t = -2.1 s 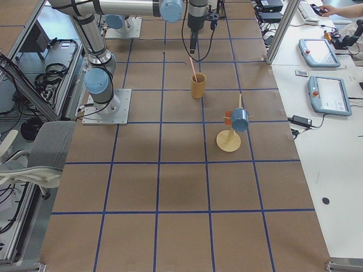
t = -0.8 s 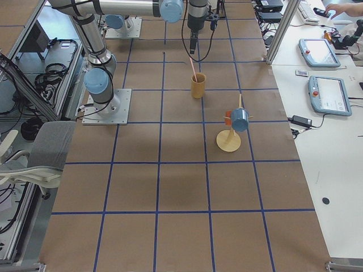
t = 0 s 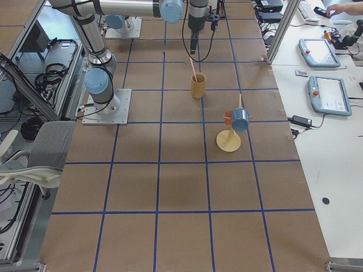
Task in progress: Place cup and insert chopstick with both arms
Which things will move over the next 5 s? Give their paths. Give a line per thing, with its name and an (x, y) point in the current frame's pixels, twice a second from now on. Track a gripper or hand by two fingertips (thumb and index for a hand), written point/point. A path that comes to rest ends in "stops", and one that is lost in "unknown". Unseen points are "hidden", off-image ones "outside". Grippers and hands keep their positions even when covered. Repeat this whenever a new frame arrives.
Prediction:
robot's left gripper: outside outside outside outside (197, 8)/(196, 16) (194, 15)/(193, 22) (192, 19)/(192, 22) (193, 18)/(193, 19) (194, 27)/(194, 27) (198, 44)/(198, 45) (198, 51)/(199, 52)
robot's right gripper: (195, 42)/(193, 53) (195, 42)/(193, 53) (197, 45)/(192, 56) (196, 54)/(187, 62) (194, 57)/(185, 65) (196, 58)/(187, 66) (193, 59)/(187, 65) (193, 60)/(188, 65) (192, 62)/(188, 65) (191, 62)/(190, 63) (191, 59)/(190, 59)

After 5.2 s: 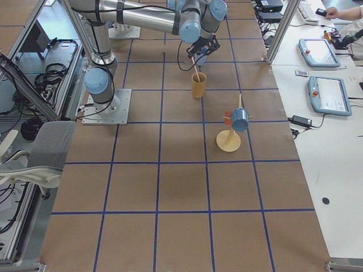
pink chopstick: (196, 70) (198, 55) (201, 40) (203, 25) (199, 31) (198, 37) (199, 41) (200, 46) (199, 49) (196, 51) (195, 50)
human hand: (326, 18)/(324, 14) (327, 18)/(324, 14) (328, 17)/(324, 13) (328, 17)/(324, 13) (331, 16)/(327, 13) (332, 15)/(329, 13) (333, 16)/(330, 12) (333, 16)/(330, 12) (339, 14)/(334, 10) (346, 11)/(340, 7) (339, 10)/(333, 10)
robot's left gripper: (198, 49)/(199, 53) (203, 31)/(205, 39) (198, 6)/(199, 14) outside outside stops
robot's right gripper: (191, 56)/(190, 57) (193, 42)/(192, 43) (197, 27)/(196, 27) (198, 8)/(197, 9) (196, 11)/(195, 12) (200, 16)/(199, 16) (202, 19)/(201, 19) (201, 22)/(199, 22) (206, 21)/(196, 23) (212, 21)/(197, 26) (202, 37)/(193, 45)

